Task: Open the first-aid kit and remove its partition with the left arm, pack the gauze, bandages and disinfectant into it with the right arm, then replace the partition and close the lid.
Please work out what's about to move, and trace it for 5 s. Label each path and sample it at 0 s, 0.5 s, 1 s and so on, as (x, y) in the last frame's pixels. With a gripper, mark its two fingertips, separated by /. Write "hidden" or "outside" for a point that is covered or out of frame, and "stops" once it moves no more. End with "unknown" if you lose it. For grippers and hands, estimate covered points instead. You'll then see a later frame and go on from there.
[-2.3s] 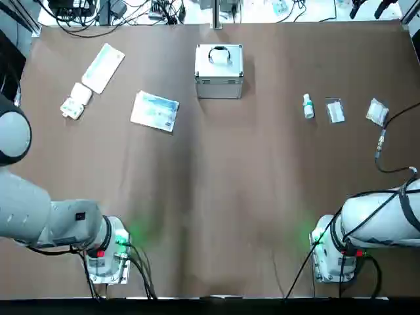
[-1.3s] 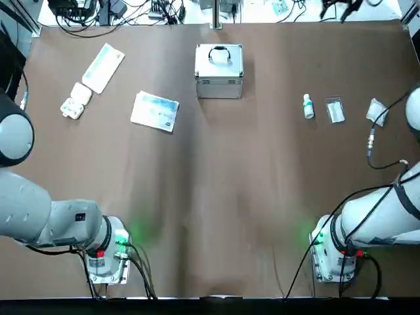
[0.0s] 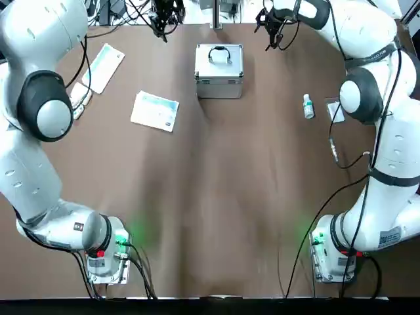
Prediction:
left gripper: (166, 42)/(162, 32) (186, 49)/(182, 39) (201, 58)/(199, 46) (207, 63)/(206, 51) (211, 68)/(211, 56) (213, 66)/(212, 57) (214, 68)/(214, 59) (215, 67)/(215, 60) (215, 64)/(215, 60) (215, 61)/(215, 57) (216, 59)/(216, 56)
right gripper: (255, 32)/(266, 51) (250, 40)/(259, 59) (245, 49)/(251, 68) (240, 52)/(244, 73) (240, 53)/(242, 75) stops

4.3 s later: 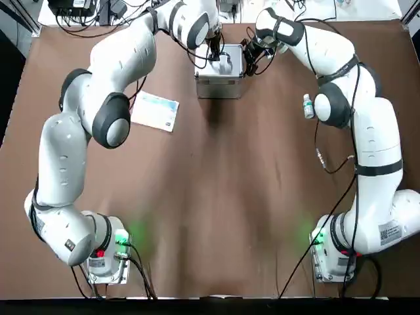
left gripper: (215, 61)/(215, 58) (216, 60)/(216, 57) (216, 59)/(216, 55) (216, 58)/(216, 54) (217, 59)/(217, 56) (218, 63)/(218, 59) (218, 66)/(218, 63) (219, 68)/(219, 65) (219, 75)/(219, 72) (218, 83)/(218, 80) (218, 91)/(218, 88)

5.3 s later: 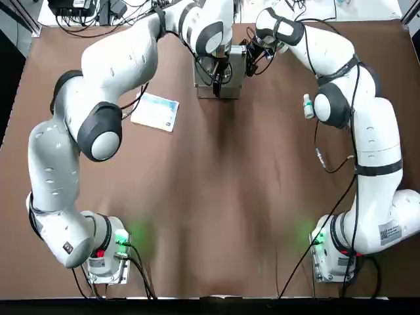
silver first-aid kit lid: (219, 68) (219, 70) (219, 71) (219, 72) (219, 72) (219, 76) stops
left gripper: (217, 97)/(217, 93) (218, 103)/(218, 99) (218, 105)/(218, 101) (218, 106)/(218, 102) (217, 107)/(217, 102) (216, 105)/(217, 95) (213, 99)/(214, 85) (193, 65)/(193, 50) (180, 53)/(180, 39) (168, 44)/(167, 30) (174, 42)/(190, 32)
right gripper: (240, 54)/(243, 77) (239, 54)/(243, 77) (239, 54)/(243, 77) (239, 54)/(243, 77) (239, 54)/(243, 77) (239, 54)/(243, 77) (239, 54)/(243, 77) (239, 51)/(244, 74) (249, 46)/(259, 65) (260, 40)/(274, 56) (283, 32)/(301, 41)

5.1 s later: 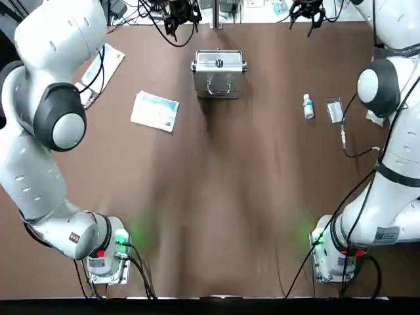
small white disinfectant bottle: (308, 107) (308, 107) (308, 107) (308, 107) (308, 107) (309, 107) (310, 107) (311, 106) (313, 103) (315, 99) (316, 97)
left gripper: (176, 41)/(196, 32) (182, 44)/(202, 37) (188, 47)/(208, 42) (194, 49)/(213, 46) (198, 45)/(217, 41) (201, 52)/(219, 50) (204, 57)/(222, 55) (205, 60)/(223, 57) (206, 61)/(223, 59) (205, 62)/(222, 63) (207, 65)/(221, 67)
right gripper: (289, 30)/(308, 37) (298, 58)/(315, 61) (306, 87)/(322, 86) (305, 100)/(320, 99) (305, 104)/(318, 102) (305, 108)/(316, 107) (305, 110)/(316, 110) (306, 110)/(316, 109) (308, 108)/(317, 106) (309, 103)/(319, 101) (309, 101)/(319, 99)

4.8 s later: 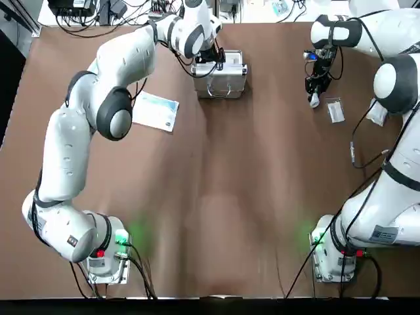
white partition tray: (219, 64) (219, 64) (219, 64) (219, 64) (219, 64) (219, 64) (219, 64) (219, 64) (220, 63) (222, 58) (220, 49)
small white disinfectant bottle: (316, 97) (316, 96) (316, 96) (316, 96) (315, 95) (315, 95) (314, 94) (313, 93) (313, 91) (312, 89) (304, 81)
left gripper: (205, 64)/(221, 66) (208, 65)/(220, 67) (211, 65)/(219, 66) (212, 65)/(219, 66) (213, 65)/(219, 66) (213, 65)/(219, 66) (213, 65)/(219, 66) (213, 65)/(219, 66) (214, 64)/(219, 65) (214, 61)/(220, 62) (212, 54)/(217, 54)
right gripper: (309, 101)/(319, 99) (309, 100)/(319, 98) (309, 100)/(319, 98) (309, 100)/(319, 98) (309, 99)/(319, 97) (308, 99)/(318, 97) (307, 98)/(318, 96) (307, 97)/(317, 95) (306, 94)/(317, 92) (305, 93)/(316, 91) (298, 84)/(308, 83)

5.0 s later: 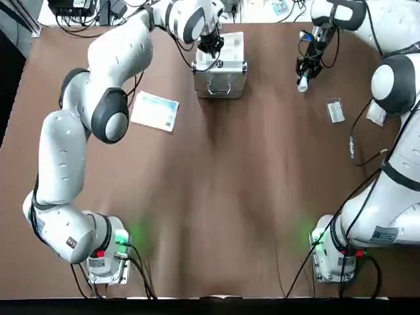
white partition tray: (220, 49) (200, 28) (182, 23) (168, 40) (165, 46) (165, 51) (167, 56) stops
small white disinfectant bottle: (304, 81) (283, 70) (260, 59) (240, 57) (233, 60) hidden hidden hidden hidden hidden hidden
left gripper: (212, 54)/(217, 54) (193, 32)/(198, 31) (175, 28)/(179, 26) (161, 42)/(165, 40) (159, 48)/(163, 46) (159, 53)/(164, 52) (157, 54)/(166, 53) (144, 36)/(157, 36) (114, 27)/(130, 24) (99, 18)/(114, 15) (95, 17)/(111, 14)
right gripper: (298, 84)/(308, 83) (276, 72)/(288, 72) (253, 60)/(264, 62) (235, 55)/(245, 60) (229, 57)/(238, 63) (223, 58)/(235, 67) (225, 54)/(242, 68) (251, 45)/(267, 55) (295, 55)/(312, 61) (322, 78)/(336, 79) (327, 94)/(340, 95)

